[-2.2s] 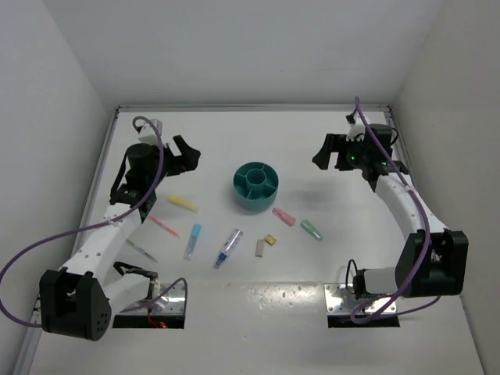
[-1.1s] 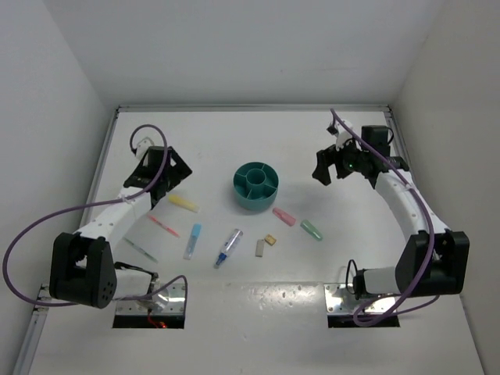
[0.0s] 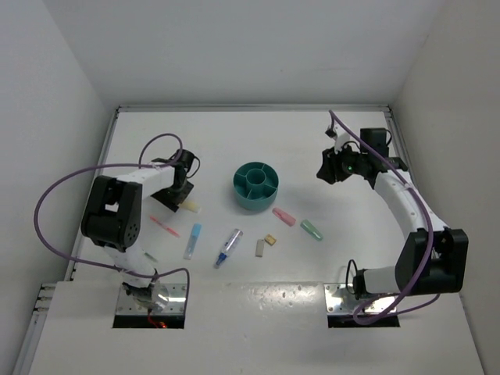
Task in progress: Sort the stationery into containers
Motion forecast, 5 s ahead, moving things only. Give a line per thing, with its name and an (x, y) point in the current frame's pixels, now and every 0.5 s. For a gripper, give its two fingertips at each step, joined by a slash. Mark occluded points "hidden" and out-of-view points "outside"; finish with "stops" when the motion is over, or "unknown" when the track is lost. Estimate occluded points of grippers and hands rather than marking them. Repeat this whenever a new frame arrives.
yellow highlighter: (184, 203) (184, 203) (184, 201) (203, 178) (235, 149) (250, 146) (254, 152) (255, 156) hidden (255, 170) (255, 170)
robot's left gripper: (175, 209)/(184, 197) (176, 208)/(183, 199) (178, 204)/(181, 199) (201, 162)/(206, 160) (236, 141)/(242, 142) (250, 139)/(255, 141) (253, 144)/(258, 145) (252, 152)/(257, 153) (248, 158)/(258, 161) (227, 144)/(227, 144) (190, 215)/(210, 208)
robot's right gripper: (317, 175)/(325, 170) (318, 173)/(325, 168) (318, 172)/(326, 167) (318, 174)/(318, 173) (307, 195)/(308, 191) (307, 197)/(307, 194) (307, 197)/(307, 194) (307, 197)/(307, 194) (307, 198)/(307, 193) (306, 202)/(308, 190) (307, 195)/(308, 190)

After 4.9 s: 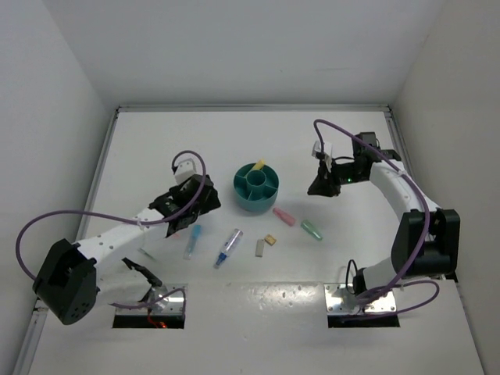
blue highlighter: (192, 241) (192, 241) (196, 241) (208, 214) (228, 166) (243, 148) (251, 148) (249, 158) (248, 164) (246, 171) (246, 176)
robot's left gripper: (195, 205)/(215, 198) (184, 232)/(203, 227) (192, 232)/(202, 230) (199, 220)/(205, 218) (222, 147)/(228, 147) (246, 131)/(252, 133) (251, 138)/(256, 140) (249, 149)/(253, 151) (247, 157)/(252, 158) (247, 164)/(251, 166) (241, 155)/(255, 162)

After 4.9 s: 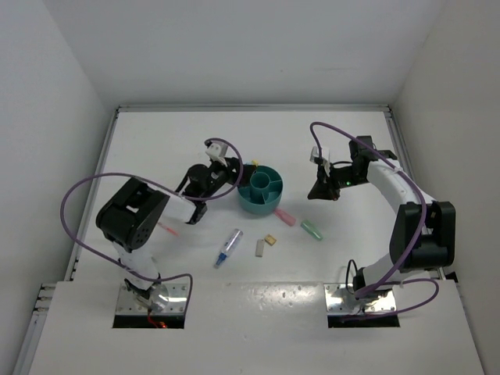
clear bottle with blue cap: (229, 248) (229, 248) (229, 248) (229, 248) (229, 248) hidden hidden hidden (266, 167) (262, 168) (259, 171)
robot's left gripper: (241, 160)/(255, 166) (232, 139)/(235, 139) (163, 191)/(186, 179) (152, 214)/(168, 196) (147, 213)/(163, 195) (145, 214)/(161, 195) (144, 214)/(160, 196) (147, 213)/(162, 195) (157, 215)/(172, 198) (160, 214)/(175, 197) (161, 216)/(176, 199)
robot's right gripper: (307, 197)/(307, 197) (304, 205)/(307, 186) (271, 211)/(262, 190) (242, 243)/(230, 233) (235, 254)/(221, 245) (228, 249)/(220, 243) (222, 249)/(216, 243) (233, 169)/(238, 162) (264, 171)/(271, 167) (259, 163)/(267, 158) (254, 169)/(261, 164)

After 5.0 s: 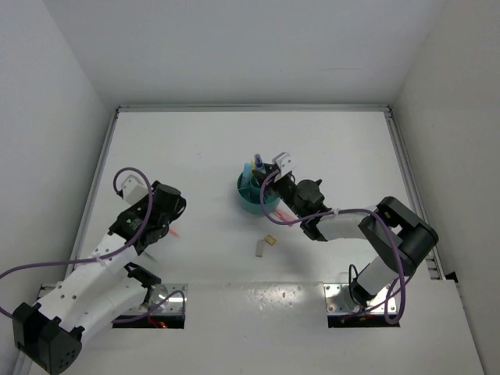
clear bottle with blue cap: (259, 171) (259, 182) stops
thin pink pen: (163, 226) (163, 226) (163, 226) (163, 226) (163, 226) (163, 226) (167, 219) (174, 199) (224, 177) (244, 180) (246, 177)
robot's left gripper: (161, 216)/(176, 199) (170, 218)/(172, 216) (161, 238)/(172, 222) (157, 228)/(164, 218) (159, 227)/(165, 219) (160, 229)/(165, 222) (162, 225)/(164, 223) (169, 200)/(170, 199) (223, 177)/(225, 177) (245, 182)/(247, 182) (246, 177)/(248, 177)
robot's right gripper: (254, 169)/(261, 164) (253, 167)/(261, 161) (254, 130)/(260, 125) (265, 150)/(266, 149) (267, 149)/(268, 148) (268, 148)/(269, 147) (271, 144)/(272, 143) (272, 145)/(273, 144) (272, 149)/(272, 149) (273, 153)/(273, 153) (274, 155)/(274, 154)

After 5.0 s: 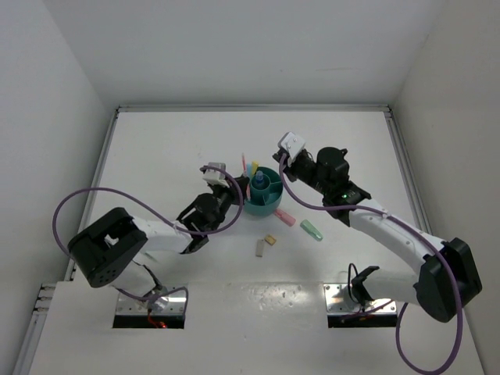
thin pink pen: (246, 177) (249, 178) (249, 181) (248, 186) (246, 195) stops
thin grey-green pen: (141, 250) (141, 250) (141, 250) (141, 250) (141, 250) hidden (141, 250) (141, 250) (143, 246) (144, 243) (148, 235)
robot's left gripper: (246, 177)/(248, 177) (249, 178)/(251, 178) (249, 181)/(251, 181) (247, 185)/(249, 185) (245, 186)/(250, 186) (206, 175)/(215, 167) (153, 235)/(164, 213) (140, 258)/(147, 234) (142, 260)/(149, 239) (141, 247)/(146, 235) (143, 239)/(146, 234)

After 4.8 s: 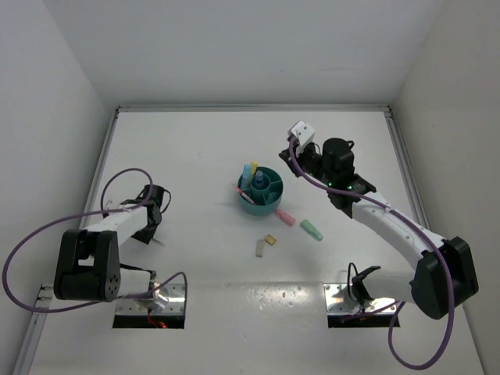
thin grey-green pen: (148, 236) (148, 235) (164, 215) (217, 192) (237, 181) (242, 178) (247, 181) (249, 187) (250, 191) hidden hidden
robot's left gripper: (143, 241)/(146, 233) (144, 237)/(146, 234) (157, 223)/(158, 223) (221, 180)/(221, 181) (238, 176)/(239, 176) (243, 174)/(244, 174) (247, 176)/(248, 176) (252, 183)/(254, 182) (246, 187)/(253, 185) (248, 177)/(254, 175) (182, 186)/(206, 179)
robot's right gripper: (280, 153)/(281, 151) (281, 152)/(283, 151) (284, 150)/(285, 149) (287, 150)/(287, 150) (286, 154)/(286, 154) (288, 153)/(288, 153) (289, 153)/(289, 153) (291, 153)/(291, 152) (291, 153)/(292, 152) (290, 161)/(295, 155) (304, 216)/(311, 200)

